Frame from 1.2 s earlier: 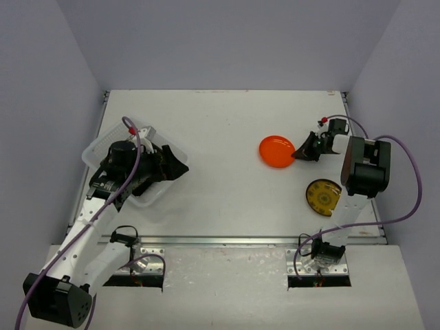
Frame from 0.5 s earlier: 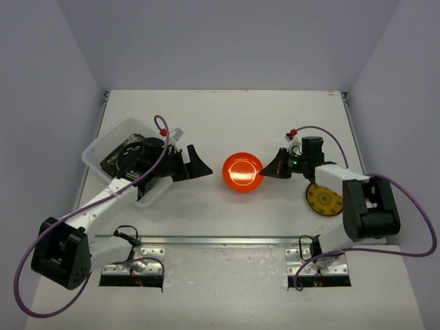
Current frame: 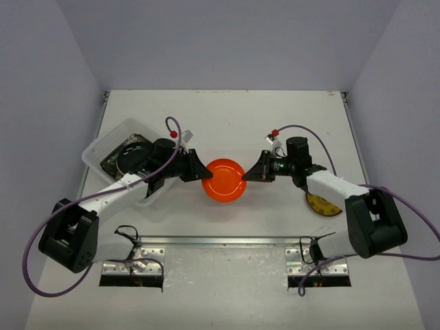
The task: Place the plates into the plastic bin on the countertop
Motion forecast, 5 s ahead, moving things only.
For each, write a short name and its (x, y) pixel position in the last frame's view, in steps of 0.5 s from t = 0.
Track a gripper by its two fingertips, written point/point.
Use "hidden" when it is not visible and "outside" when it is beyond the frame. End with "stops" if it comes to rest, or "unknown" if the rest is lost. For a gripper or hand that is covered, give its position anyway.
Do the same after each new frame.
orange plate: (224, 180) (138, 137) (133, 159) (138, 159) stops
yellow patterned plate: (324, 197) (324, 197) (324, 197) (324, 197) (324, 197) (318, 193) (284, 186) (227, 182) (185, 164) (135, 143) (135, 158)
robot's left gripper: (211, 175)/(213, 175) (130, 142)/(130, 142) (112, 166)/(123, 146) (124, 174)/(139, 156) (129, 160)/(148, 150) (135, 164)/(155, 156) (143, 164)/(161, 156) (176, 173)/(190, 166) (194, 176)/(194, 176) (130, 150)/(130, 150) (117, 173)/(127, 152)
robot's right gripper: (243, 178)/(243, 178) (254, 171)/(271, 177) (277, 179)/(298, 184) (287, 196)/(311, 199) (299, 193)/(313, 192) (308, 191)/(308, 191) (277, 187)/(277, 187) (229, 197)/(229, 197) (207, 194)/(207, 194) (228, 178)/(246, 159) (246, 173)/(271, 161)

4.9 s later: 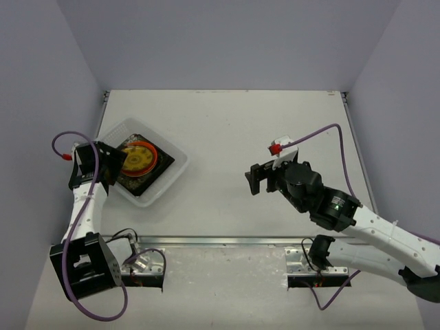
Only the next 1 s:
robot's left gripper: (119, 169)/(126, 155) (125, 168)/(141, 151) (99, 145)/(128, 137)
robot's right gripper: (246, 173)/(271, 162) (251, 170)/(277, 159) (301, 159)/(333, 154)

